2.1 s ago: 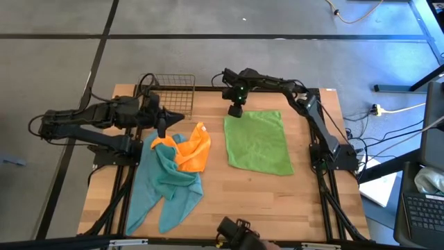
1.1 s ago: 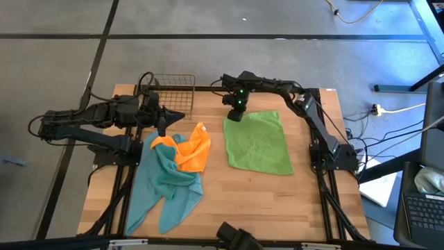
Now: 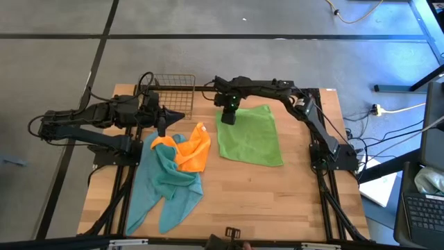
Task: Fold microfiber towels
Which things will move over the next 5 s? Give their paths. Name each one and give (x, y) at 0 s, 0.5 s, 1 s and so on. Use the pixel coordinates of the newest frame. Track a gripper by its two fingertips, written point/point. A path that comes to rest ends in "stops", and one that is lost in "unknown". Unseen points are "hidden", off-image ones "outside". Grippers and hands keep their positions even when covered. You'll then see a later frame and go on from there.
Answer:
green microfiber towel: (248, 135) (248, 135) (250, 139) (253, 147) (253, 147) (254, 148) (254, 148) (254, 147) (252, 147) (250, 146) (247, 144)
robot's left gripper: (185, 115)/(185, 116) (185, 115)/(185, 116) (185, 117)/(185, 117) (185, 121)/(185, 121) (185, 123)/(185, 124) stops
robot's right gripper: (227, 115)/(227, 113) (230, 105)/(233, 96) (231, 133)/(234, 127) (236, 147)/(238, 142) (215, 139)/(215, 135) (227, 144)/(226, 137) (227, 138)/(227, 131) (222, 145)/(222, 138) (220, 151)/(219, 145) (212, 132)/(212, 125) (225, 136)/(226, 130)

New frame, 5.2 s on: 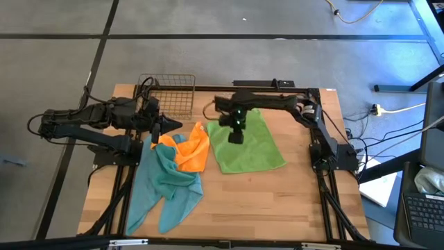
green microfiber towel: (246, 143) (242, 135) (239, 128) (239, 128) (239, 128) (239, 128) (239, 128) (237, 129) (235, 128) (235, 125) (234, 124)
robot's left gripper: (182, 125)/(183, 125) (182, 128)/(182, 129) (182, 128)/(182, 129) (183, 128)/(183, 128) (192, 131)/(192, 132) (205, 125)/(205, 125) (208, 120)/(208, 121) (210, 119)/(211, 120) (210, 117)/(210, 118) (208, 107)/(209, 108) (209, 116)/(209, 117)
robot's right gripper: (236, 144)/(237, 138) (248, 155)/(250, 150) (244, 139)/(245, 135) (256, 135)/(258, 132) (273, 151)/(278, 146) (276, 156)/(281, 150) (273, 157)/(276, 152) (261, 156)/(263, 155) (252, 137)/(252, 137) (253, 114)/(254, 114) (250, 113)/(253, 114)

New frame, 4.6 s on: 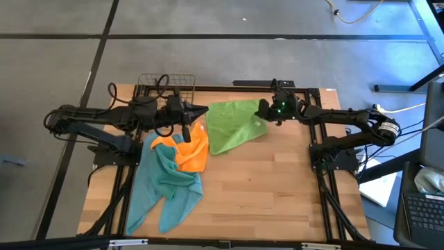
robot's left gripper: (208, 108)/(209, 109) (211, 121)/(211, 122) (228, 143)/(228, 144) (228, 153)/(228, 154) (227, 156)/(227, 157) (227, 152)/(226, 155) (230, 151)/(229, 154) (229, 149)/(229, 149) (231, 157)/(231, 157) (228, 164)/(228, 164) (228, 159)/(228, 159)
robot's right gripper: (255, 114)/(255, 114) (249, 111)/(252, 112) (252, 109)/(254, 109) (253, 108)/(256, 108) (253, 108)/(256, 108) (252, 108)/(255, 109) (252, 110)/(254, 110) (252, 113)/(255, 113) (261, 136)/(264, 135) (258, 133)/(260, 129) (256, 132)/(255, 126)

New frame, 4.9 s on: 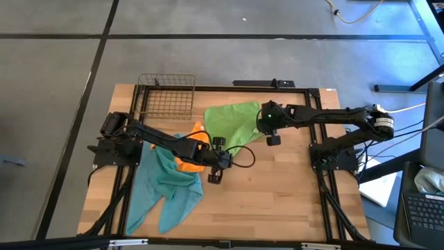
robot's left gripper: (228, 161)/(228, 161) (229, 146)/(229, 146) (228, 141)/(228, 141) (226, 137)/(226, 137) (222, 131)/(222, 131) (221, 131)/(221, 131) (218, 131)/(218, 131) (214, 132)/(214, 132) (207, 126)/(207, 126) (204, 108)/(204, 108) (204, 106)/(204, 106)
robot's right gripper: (260, 129)/(259, 124) (243, 145)/(241, 140) (230, 145)/(229, 135) (228, 142)/(229, 132) (236, 133)/(236, 125) (249, 127)/(250, 122) (255, 123)/(255, 123) (266, 129)/(266, 128) (268, 113)/(268, 113) (264, 109)/(264, 108) (264, 103)/(264, 102)

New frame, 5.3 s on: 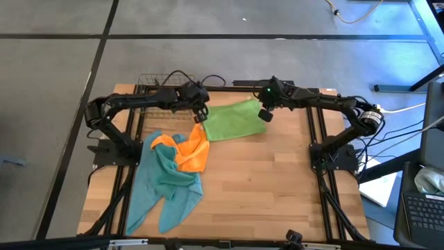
green microfiber towel: (234, 120) (234, 120) (234, 120) (234, 120) (237, 123) (249, 135) (249, 135) (249, 135) (249, 135) (250, 137) (252, 141)
robot's left gripper: (202, 101)/(203, 103) (198, 97)/(199, 99) (198, 96)/(199, 98) (198, 97)/(199, 99) (199, 100)/(200, 102) (201, 98)/(202, 100) (226, 113)/(227, 114) (232, 124)/(232, 125) (230, 126)/(230, 128) (231, 125)/(231, 127) (232, 132)/(233, 134)
robot's right gripper: (263, 103)/(265, 100) (260, 116)/(261, 114) (262, 130)/(263, 128) (264, 134)/(266, 133) (259, 138)/(260, 137) (269, 149)/(270, 148) (257, 137)/(258, 136) (248, 149)/(249, 148) (248, 151)/(249, 150) (255, 155)/(256, 153) (262, 163)/(262, 162)

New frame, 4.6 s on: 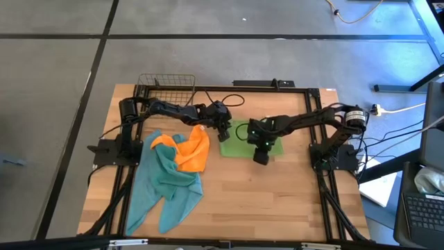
green microfiber towel: (250, 138) (252, 142) (254, 147) (255, 149) (255, 150) (255, 148) (255, 148) (255, 147) (254, 144) stops
robot's left gripper: (230, 125)/(231, 127) (233, 135)/(233, 137) (233, 132)/(233, 133) (234, 137)/(235, 138) (232, 142)/(233, 144) (236, 142)/(237, 144) (235, 149)/(236, 150) (236, 154)/(236, 156) (235, 158)/(236, 159) (234, 160)/(234, 162) (229, 154)/(229, 156)
robot's right gripper: (256, 158)/(257, 157) (259, 162)/(259, 161) (244, 156)/(244, 156) (245, 166)/(245, 166) (245, 167)/(245, 167) (247, 165)/(247, 164) (247, 132)/(247, 132) (245, 137)/(245, 137) (244, 131)/(244, 130) (248, 123)/(249, 123) (246, 130)/(246, 130)

